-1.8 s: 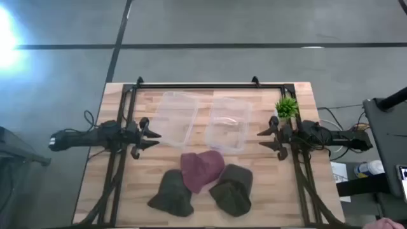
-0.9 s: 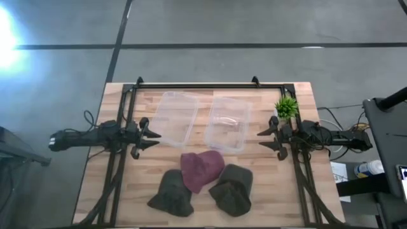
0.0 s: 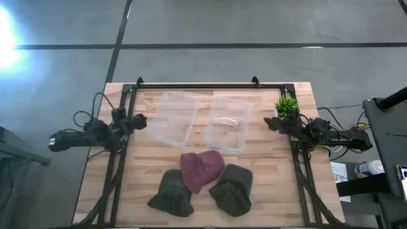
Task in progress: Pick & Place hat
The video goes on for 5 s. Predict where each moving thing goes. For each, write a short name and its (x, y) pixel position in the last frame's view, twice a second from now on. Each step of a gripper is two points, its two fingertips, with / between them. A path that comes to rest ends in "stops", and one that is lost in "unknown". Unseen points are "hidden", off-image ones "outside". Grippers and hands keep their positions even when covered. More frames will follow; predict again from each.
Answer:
black cap: (232, 190) (232, 190) (232, 190) (232, 190) (230, 192) (229, 148) (227, 120) (223, 130) stops
robot's left gripper: (145, 119)/(141, 121) (144, 119)/(139, 121) (147, 121)/(143, 122) (149, 122)/(146, 123) (149, 122)/(146, 123) (149, 121)/(145, 123) (149, 121)/(145, 122) (150, 122)/(145, 123) (158, 135)/(157, 136) (156, 168)/(155, 172) (171, 167)/(171, 171)
robot's right gripper: (268, 118)/(264, 117) (264, 159)/(266, 159) (253, 173)/(260, 174) (244, 182)/(251, 182) (242, 187)/(242, 187) (254, 106)/(254, 106) (245, 110)/(245, 110) (228, 124)/(230, 120) (227, 121)/(232, 111) (227, 133)/(232, 123) (225, 147)/(229, 136)

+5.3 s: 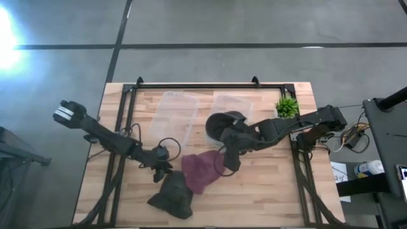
dark grey cap: (173, 196) (177, 205) (177, 206) (177, 206) (177, 206) (179, 205) (182, 203) (183, 197) (185, 183) (187, 168) (193, 154)
robot's left gripper: (173, 169)/(174, 173) (173, 183)/(172, 186) (173, 183)/(172, 187) (173, 182)/(172, 185) (173, 182)/(172, 185) (172, 180)/(170, 184) (174, 178)/(173, 182) (178, 181)/(176, 186) (173, 191)/(172, 191) (165, 186)/(165, 186) (172, 132)/(172, 132)
robot's right gripper: (222, 155)/(226, 144) (226, 178)/(228, 167) (214, 191)/(217, 181) (199, 201)/(203, 193) (185, 216)/(191, 212) (174, 219)/(182, 216) (182, 214)/(190, 210) (182, 212)/(189, 207) (180, 210)/(187, 204) (182, 207)/(189, 200) (204, 182)/(214, 177)

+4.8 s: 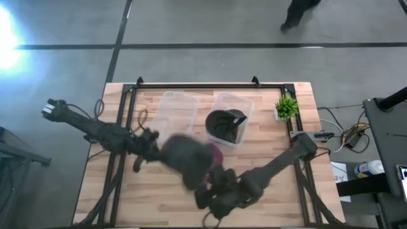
black cap: (225, 125) (222, 129) (220, 133) (219, 136) (218, 136) (218, 135) (218, 135) (218, 135) stops
dark grey cap: (188, 160) (202, 145) (217, 131) (226, 124) (224, 123) stops
maroon cap: (202, 163) (201, 166) (200, 169) (198, 175) (198, 175) (198, 175) (198, 175) (199, 174) (199, 174) (194, 172) (191, 137)
clear plastic bin: (230, 120) (227, 122) (224, 124) (222, 127) (222, 127) (221, 127) stops
robot's left gripper: (166, 158)/(166, 158) (193, 105)/(193, 105) (219, 102)/(219, 102) (218, 123)/(218, 124) (217, 113)/(218, 117) (191, 146)/(190, 155) (182, 171)/(181, 178) (183, 172)/(183, 179) (187, 172)/(187, 178) (183, 169)/(183, 176) (166, 150)/(167, 157)
robot's right gripper: (198, 187)/(207, 181) (212, 186)/(221, 180) (234, 195)/(243, 188) (237, 196)/(246, 188) (233, 189)/(242, 182) (215, 184)/(224, 178) (216, 173)/(225, 173) (217, 166)/(225, 166) (205, 167)/(211, 165) (201, 178)/(202, 177) (191, 161)/(191, 161)

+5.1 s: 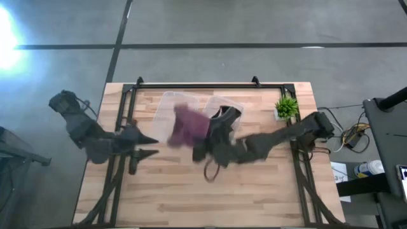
maroon cap: (189, 127) (181, 117) (179, 124) stops
robot's left gripper: (158, 143)/(159, 150) (150, 129)/(151, 137) (148, 130)/(150, 139) (155, 153)/(154, 162) (159, 145)/(155, 152) (151, 110)/(151, 114) (156, 117)/(154, 124) (152, 124)/(149, 131) (159, 131)/(157, 137) stops
robot's right gripper: (194, 137)/(194, 137) (183, 115)/(183, 115) (175, 119)/(183, 116) (194, 156)/(200, 149) (189, 144)/(191, 142) (232, 111)/(233, 109) (247, 125)/(247, 122) (249, 125)/(249, 123) (248, 123)/(248, 121) (247, 127)/(248, 124) (247, 129)/(248, 127)

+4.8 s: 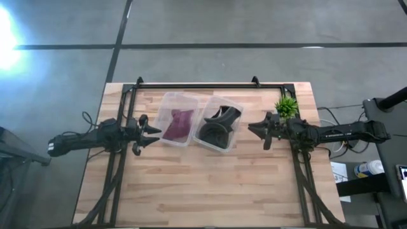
robot's right gripper: (247, 128)/(248, 126) (248, 128)/(249, 126) (259, 139)/(258, 136) (260, 141)/(259, 138) stops

